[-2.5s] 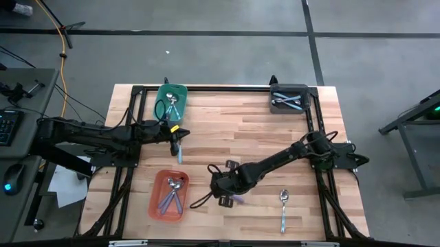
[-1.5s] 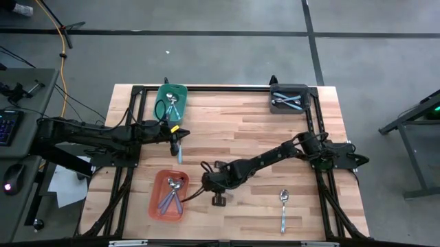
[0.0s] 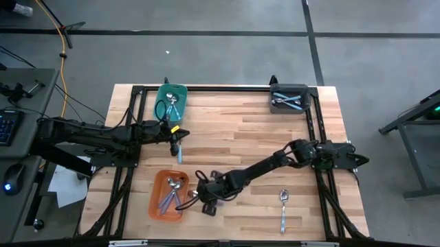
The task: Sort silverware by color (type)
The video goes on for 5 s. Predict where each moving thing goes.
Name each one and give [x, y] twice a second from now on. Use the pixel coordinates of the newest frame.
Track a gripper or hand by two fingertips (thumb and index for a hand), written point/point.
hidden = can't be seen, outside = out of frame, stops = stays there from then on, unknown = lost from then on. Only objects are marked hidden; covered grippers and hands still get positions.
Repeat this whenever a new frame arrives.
purple-handled spoon: [206, 198] [209, 193] [211, 191] [212, 190] [208, 188] [193, 195] [182, 196] [175, 196] [175, 200] [174, 196] [173, 195]
robot's right gripper: [205, 198]/[206, 192] [208, 190]/[208, 186] [202, 190]/[203, 185] [203, 188]/[203, 188] [203, 188]/[203, 188] [187, 198]/[187, 198] [177, 200]/[177, 200] [173, 194]/[173, 194] [172, 206]/[172, 206] [170, 197]/[170, 197] [171, 195]/[168, 191]

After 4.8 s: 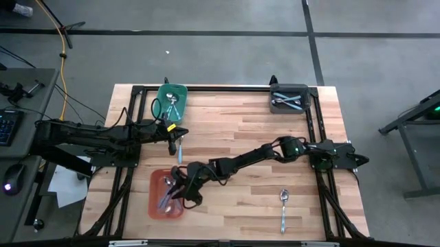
teal-handled spoon: [283, 211] [283, 211] [283, 211] hidden hidden hidden hidden [267, 197] [221, 163] [213, 157] [205, 152]
robot's left gripper: [188, 131]/[188, 131] [188, 131]/[188, 131] [188, 131]/[188, 132] [188, 131]/[188, 131] [188, 131]/[188, 132] [188, 132]/[188, 132] [188, 132]/[188, 133] [189, 135]/[190, 135] [194, 141]/[194, 142] [200, 144]/[199, 152] [207, 147]/[206, 157]
robot's right gripper: [171, 197]/[168, 194] [174, 191]/[174, 190] [185, 187]/[185, 187] [217, 180]/[217, 180] [263, 208]/[263, 207] [285, 211]/[292, 208] [281, 208]/[285, 207] [267, 195]/[267, 195] [223, 163]/[223, 163] [203, 152]/[203, 152] [202, 149]/[202, 149]

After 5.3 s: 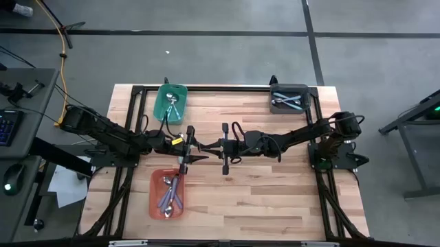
teal-handled spoon: [201, 148] [193, 128] [185, 108] [178, 99] [175, 99] [174, 104] [173, 108] stops
robot's left gripper: [210, 149]/[209, 158] [210, 151]/[210, 151] [193, 124]/[194, 125] [175, 105]/[175, 105] [171, 104]/[172, 104] [170, 108]/[171, 109] [172, 109]/[176, 112] [175, 132]/[178, 135] [180, 142]/[185, 146] [175, 141]/[181, 145] [179, 146]/[180, 147]
robot's right gripper: [202, 148]/[202, 148] [202, 145]/[202, 144] [218, 130]/[219, 126] [228, 120]/[228, 120] stops

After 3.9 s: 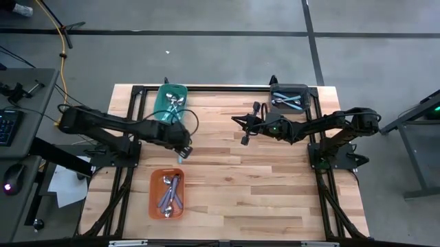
blue-handled spoon: [180, 148] [180, 147] [181, 146] [186, 153] [207, 150] [215, 146] [215, 148] [219, 146] [231, 137] hidden hidden
robot's left gripper: [178, 141]/[182, 145] [176, 141]/[182, 146] [178, 145]/[181, 147] [186, 151]/[186, 152] [212, 148]/[212, 149] [217, 145]/[217, 145] [217, 147]/[217, 147] [217, 148]/[217, 149] [210, 144]/[210, 148] [202, 146]/[202, 148] [202, 147]/[202, 148]
robot's right gripper: [231, 118]/[231, 118] [231, 120]/[231, 120] [231, 120]/[231, 120] [233, 127]/[233, 127] [237, 146]/[237, 146] [224, 157]/[225, 149] [209, 159]/[209, 151] [209, 154]/[209, 153] [225, 139]/[225, 138] [275, 105]/[275, 105] [291, 95]/[291, 95]

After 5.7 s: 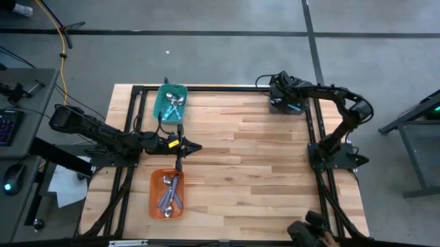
robot's left gripper: [202, 147]/[202, 148] [202, 147]/[202, 147] [199, 140]/[199, 141] [189, 139]/[189, 140] [180, 138]/[180, 139] [172, 134]/[172, 135] [171, 132]/[172, 133] stops
robot's right gripper: [287, 97]/[288, 96] [285, 92]/[287, 89] [266, 101]/[266, 101] [263, 123]/[263, 123] [271, 128]/[271, 128] [279, 123]/[279, 123] stops

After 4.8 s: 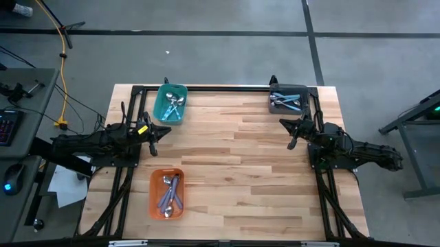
human hand: outside outside outside outside [25, 214]/[17, 201] [19, 194]/[12, 178] [17, 187]/[12, 172] stops

